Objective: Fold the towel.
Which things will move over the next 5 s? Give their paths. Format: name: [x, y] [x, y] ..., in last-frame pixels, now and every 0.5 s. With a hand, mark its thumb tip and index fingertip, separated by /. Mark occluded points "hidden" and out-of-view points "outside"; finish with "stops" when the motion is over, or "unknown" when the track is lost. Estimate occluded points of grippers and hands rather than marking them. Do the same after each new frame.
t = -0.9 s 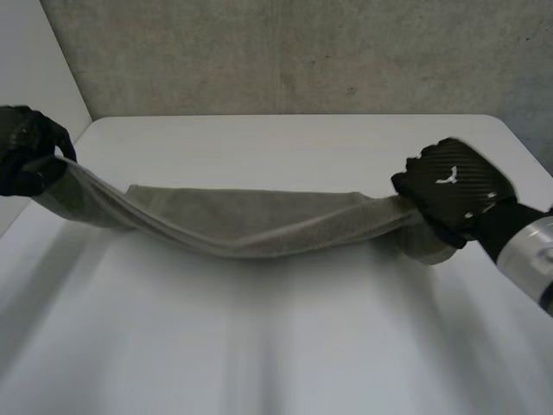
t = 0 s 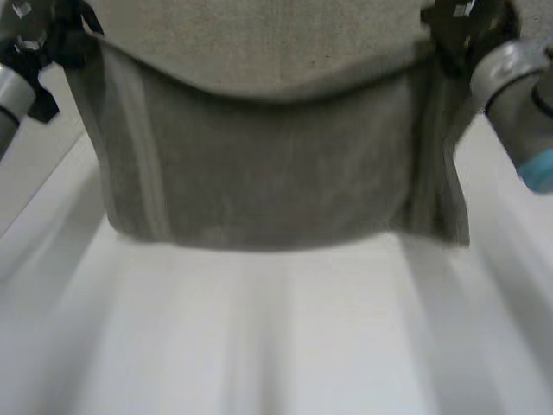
gray towel: [272, 158] [264, 141] [275, 200] [283, 209] [291, 218] [296, 221] [296, 221] [298, 222] [300, 222] [306, 222] [325, 224]
left black-gloved robot hand: [92, 46]/[101, 34] [88, 104]/[98, 92] [88, 180]/[95, 170] [117, 179]/[122, 153] [145, 178]/[148, 135] [148, 183]/[152, 136] [143, 218]/[149, 176] [144, 238]/[151, 201] [143, 236]/[149, 204] [143, 235]/[148, 207] [139, 221]/[142, 190]
right black-gloved robot hand: [435, 45]/[424, 22] [405, 117]/[390, 96] [448, 206]/[432, 184] [442, 204]/[427, 168] [437, 203]/[422, 151] [452, 222]/[431, 156] [461, 246]/[442, 191] [470, 250]/[458, 210] [470, 247]/[460, 215] [473, 242]/[463, 219] [480, 207]/[468, 182]

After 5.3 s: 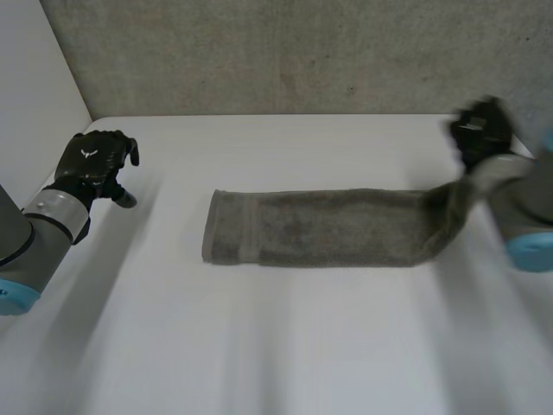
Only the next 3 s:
gray towel: [339, 227] [296, 225] [296, 225] [296, 224] [293, 234] [291, 247] [290, 250]
left black-gloved robot hand: [132, 203]/[136, 163] [152, 210]/[156, 169] [212, 241]/[228, 203] [223, 250]/[239, 213] [218, 223]/[229, 175] [211, 189]/[217, 126] [249, 262]/[259, 202]
right black-gloved robot hand: [467, 160]/[451, 128] [308, 220]/[294, 184] [389, 259]/[373, 206] [386, 255]/[378, 227] [342, 273]/[323, 233] [292, 300]/[257, 238] [325, 271]/[305, 201]

